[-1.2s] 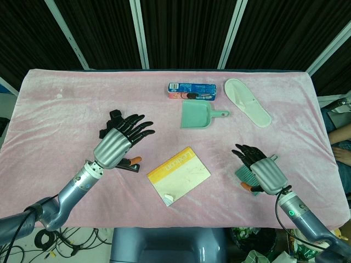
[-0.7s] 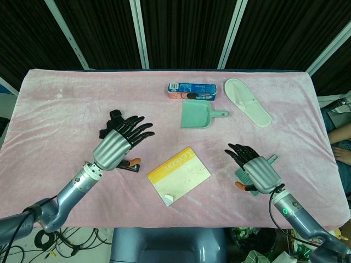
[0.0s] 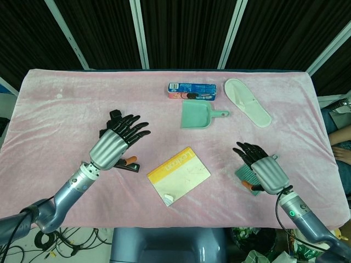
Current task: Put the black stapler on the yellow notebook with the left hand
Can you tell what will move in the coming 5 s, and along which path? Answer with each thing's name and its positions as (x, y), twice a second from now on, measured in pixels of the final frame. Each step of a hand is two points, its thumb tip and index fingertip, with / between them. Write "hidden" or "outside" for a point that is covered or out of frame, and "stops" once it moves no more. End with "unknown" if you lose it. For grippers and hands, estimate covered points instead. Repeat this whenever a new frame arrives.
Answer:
black stapler: (124, 164) (124, 164) (124, 164) (124, 164) (124, 164) (124, 164) (126, 162) (134, 157) (153, 156) (166, 165) (171, 172)
left robot hand: (137, 158)/(150, 132) (97, 152)/(106, 125) (80, 164)/(87, 136) (103, 169)/(114, 143) (117, 170)/(129, 149) (123, 169)/(132, 155) (125, 167)/(132, 156) (134, 162)/(139, 151) (154, 160)/(156, 149) (167, 169)/(169, 158) (173, 175)/(174, 164)
right robot hand: (242, 181)/(233, 148) (273, 181)/(273, 146) (287, 190)/(291, 157) (284, 190)/(287, 157) (284, 189)/(287, 157) (284, 189)/(288, 156) stops

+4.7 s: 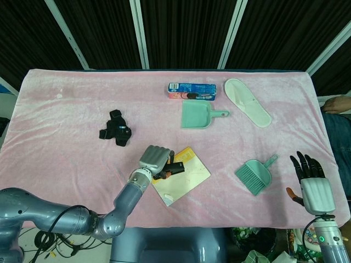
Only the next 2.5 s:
black stapler: (168, 170) (172, 173) (174, 173) (178, 174) stops
left robot hand: (170, 173)/(172, 162) (174, 176)/(176, 166) (177, 177)/(179, 166) (180, 177)/(183, 165) (175, 176)/(182, 157) (133, 165)/(142, 141)

